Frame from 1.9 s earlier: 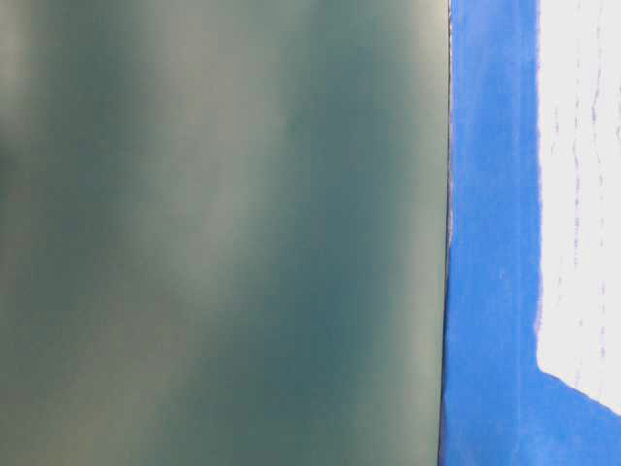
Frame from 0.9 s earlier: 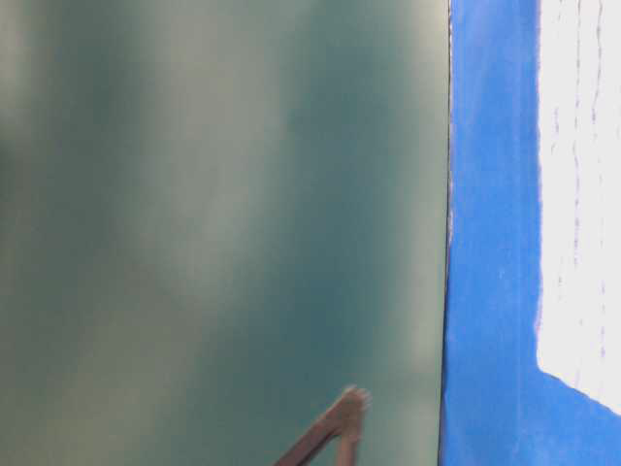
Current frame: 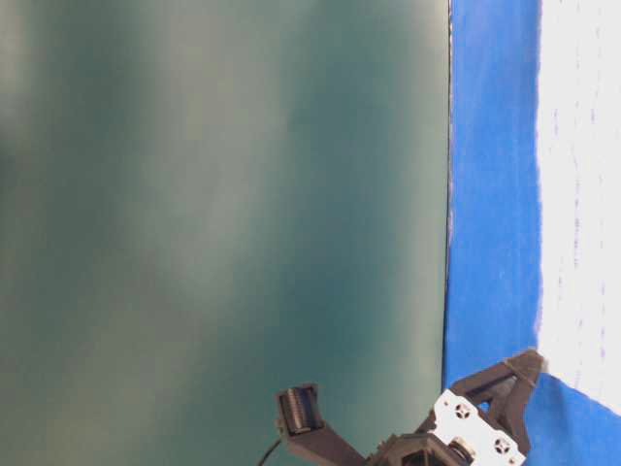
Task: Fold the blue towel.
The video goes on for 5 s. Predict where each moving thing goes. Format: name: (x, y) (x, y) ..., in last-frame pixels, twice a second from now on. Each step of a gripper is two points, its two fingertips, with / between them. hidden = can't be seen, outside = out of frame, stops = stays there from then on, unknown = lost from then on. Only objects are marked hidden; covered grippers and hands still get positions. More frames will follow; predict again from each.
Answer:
white towel with blue stripes: (581, 199) (581, 199) (577, 208) (568, 213) (571, 199) (585, 180) hidden hidden hidden hidden hidden
left gripper: (542, 358)/(532, 350) (549, 359)/(541, 354) (524, 354)/(519, 348) (481, 347)/(475, 341) (505, 372)/(497, 363) (556, 430)/(545, 419) outside outside (619, 452)/(590, 427) (615, 415)/(576, 400) (619, 404)/(611, 391)

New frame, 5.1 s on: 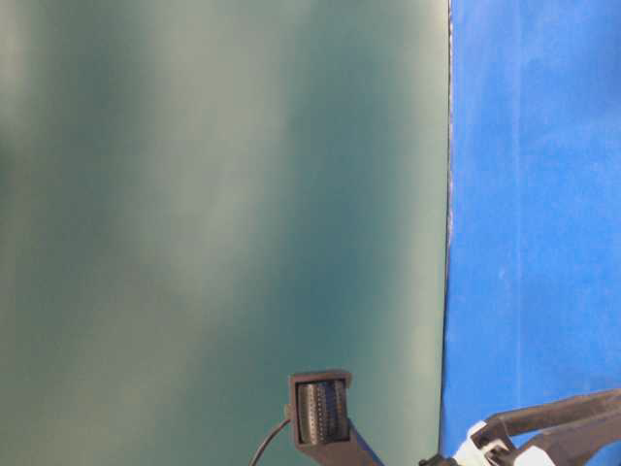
white towel with blue stripes: hidden hidden (594, 353) (528, 225) (527, 163) (525, 102) (514, 60) (490, 46) (509, 27) (572, 77) (569, 124)
left gripper: (619, 404)/(619, 390) (619, 410)/(619, 402) (579, 402)/(572, 394) (436, 369)/(427, 359) (463, 240)/(453, 229) (491, 112)/(478, 99) (490, 26)/(478, 16) (451, 0)/(441, 0) outside (619, 41)/(619, 37) (619, 148)/(615, 134)
right gripper: outside outside outside outside outside outside (332, 92)/(339, 85) (359, 126)/(365, 119) outside (385, 147)/(391, 140) (392, 169)/(399, 162)

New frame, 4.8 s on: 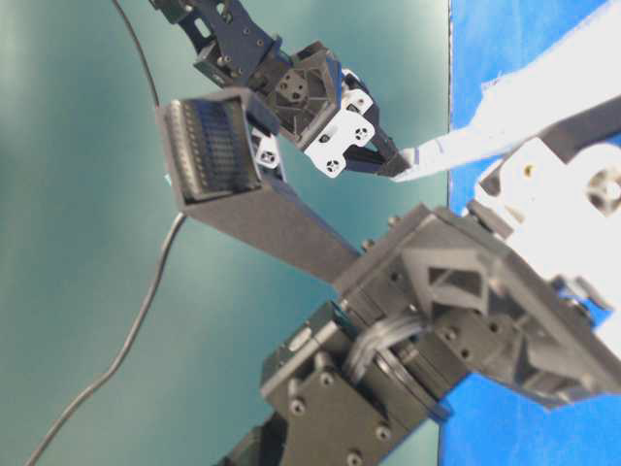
white towel with blue stripes: (572, 116) (564, 134) (558, 146) (558, 146) (558, 146) (558, 146) (558, 146) (558, 146) (557, 145) (554, 145) (540, 148)
left gripper: (619, 97)/(619, 87) (619, 219)/(607, 197) (527, 310)/(501, 281) (371, 352)/(350, 330) (325, 366)/(313, 353) (389, 260)/(379, 254) (484, 227)/(477, 221) (503, 214)/(494, 209) (498, 214)/(490, 209) (488, 214)/(480, 208) (451, 212)/(444, 207)
right gripper: (401, 175)/(408, 167) (380, 162)/(387, 155) (341, 127)/(347, 121) (300, 52)/(306, 48) (289, 6)/(295, 3) (370, 63)/(376, 57) (465, 108)/(472, 101) (497, 118)/(503, 109) (493, 113)/(499, 105) (482, 109)/(489, 101) (447, 106)/(454, 100)

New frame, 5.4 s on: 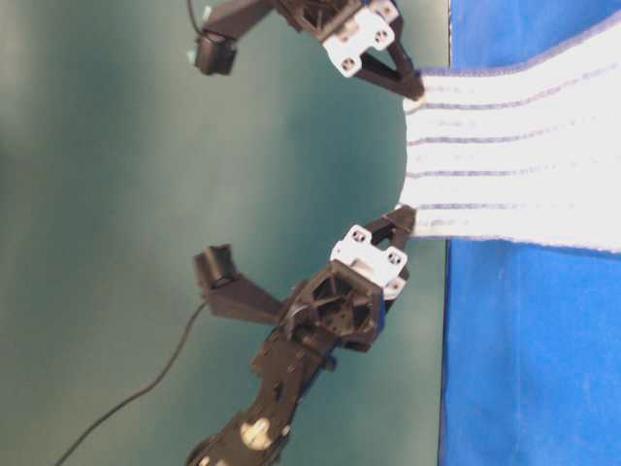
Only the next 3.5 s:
white towel with blue stripes: (524, 148) (538, 142) (567, 134) (585, 146) stops
left gripper: (414, 211)/(407, 206) (466, 221)/(457, 215) (543, 231)/(532, 223) (615, 242)/(603, 234) (616, 250)/(574, 244) (534, 285)/(484, 271) (396, 335)/(367, 306) outside
right gripper: (416, 100)/(423, 93) (447, 71)/(455, 63) (520, 34)/(529, 24) (588, 39)/(598, 29) (572, 30)/(595, 21) (563, 25)/(594, 16) outside outside

